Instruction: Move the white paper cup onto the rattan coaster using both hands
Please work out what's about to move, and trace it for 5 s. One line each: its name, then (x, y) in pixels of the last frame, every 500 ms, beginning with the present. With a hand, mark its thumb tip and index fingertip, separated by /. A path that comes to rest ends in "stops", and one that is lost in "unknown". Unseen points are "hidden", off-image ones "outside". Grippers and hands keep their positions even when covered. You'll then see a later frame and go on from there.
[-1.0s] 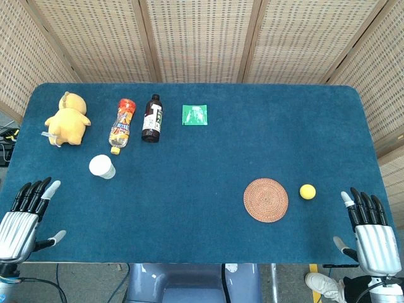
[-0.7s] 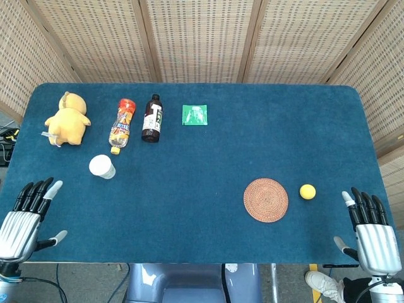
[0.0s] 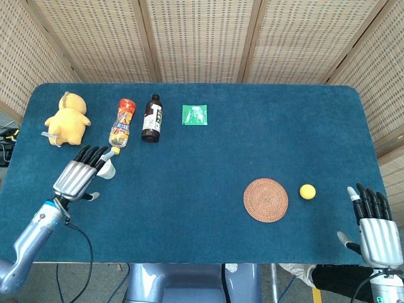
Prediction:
white paper cup: (102, 167) (102, 167) (104, 167) (120, 171) (178, 190) (205, 200) stops
left robot hand: (98, 194)/(114, 152) (105, 181)/(120, 142) (102, 179)/(108, 152) (117, 181)/(125, 159) (171, 199)/(190, 178) (196, 207)/(220, 190) (190, 207)/(224, 181) (139, 186)/(159, 144) (77, 195)/(70, 146) (69, 205)/(63, 155) (72, 207)/(69, 158)
right robot hand: (339, 233)/(349, 188) (342, 230)/(353, 186) (342, 230)/(353, 185) (342, 230)/(355, 185) (348, 228)/(361, 184) (354, 227)/(370, 183) (353, 228)/(368, 183) (346, 228)/(358, 184) (318, 221)/(317, 177) (262, 218)/(242, 178) (223, 216)/(198, 181)

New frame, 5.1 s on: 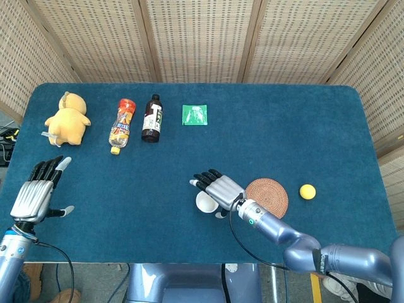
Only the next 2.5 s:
white paper cup: (207, 201) (206, 204) (231, 197) (267, 204) (270, 198) (271, 197)
left robot hand: (73, 208)/(70, 158) (73, 208)/(71, 158) (76, 210)/(75, 160) (81, 213)/(82, 164) (82, 213)/(83, 163) (80, 214)/(80, 165)
right robot hand: (217, 215)/(191, 182) (209, 217)/(197, 199) (232, 205)/(225, 191) (268, 212)/(261, 198) (273, 210)/(260, 184) (278, 211)/(261, 170)

